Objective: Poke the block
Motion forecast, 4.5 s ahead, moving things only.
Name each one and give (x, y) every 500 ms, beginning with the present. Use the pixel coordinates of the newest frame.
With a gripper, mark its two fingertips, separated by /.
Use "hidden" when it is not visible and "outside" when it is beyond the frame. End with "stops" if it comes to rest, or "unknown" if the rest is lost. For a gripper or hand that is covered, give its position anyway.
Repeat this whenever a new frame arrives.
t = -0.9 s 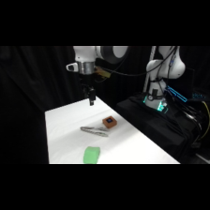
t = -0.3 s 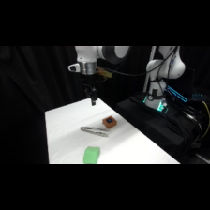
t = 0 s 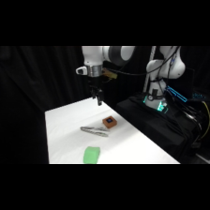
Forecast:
robot gripper: (100, 105)/(94, 98) (104, 107)/(100, 102) (105, 108)/(105, 106) (108, 112)/(108, 111) (110, 117)/(110, 116) (112, 120)/(112, 119) (112, 121)/(112, 120) (112, 118)/(111, 117) (112, 114)/(108, 109) (113, 108)/(105, 101)

